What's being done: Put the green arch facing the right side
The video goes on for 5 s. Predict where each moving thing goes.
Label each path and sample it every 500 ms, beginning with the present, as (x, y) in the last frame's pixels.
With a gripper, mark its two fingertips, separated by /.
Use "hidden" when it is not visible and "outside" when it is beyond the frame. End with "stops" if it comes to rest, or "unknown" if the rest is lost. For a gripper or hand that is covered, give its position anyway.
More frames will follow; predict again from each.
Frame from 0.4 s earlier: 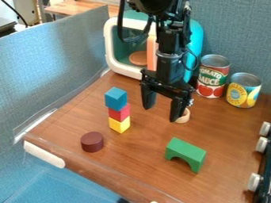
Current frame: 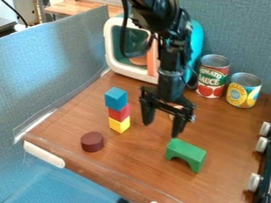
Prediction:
green arch block: (186, 154) (186, 154) (186, 154) (186, 154) (186, 154) (185, 156) (177, 150) (170, 136) (173, 130) (179, 138) (180, 142)
black robot gripper: (147, 125)/(174, 137) (158, 134)/(186, 137) (170, 143)/(198, 137) (176, 153)/(201, 139) (178, 160)/(196, 145) (180, 164)/(191, 151) (169, 158)/(186, 150) (160, 140)/(181, 139) (162, 132)/(182, 138) (169, 139)/(187, 147) (169, 142)/(188, 150)

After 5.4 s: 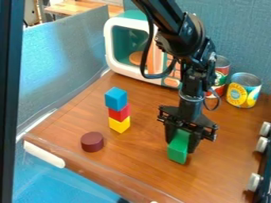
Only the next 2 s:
green arch block: (181, 144) (178, 144) (176, 144) stops
black robot gripper: (170, 144)/(190, 152) (167, 144)/(186, 153) (161, 141)/(184, 153) (166, 123)/(194, 134) (155, 108)/(185, 119)

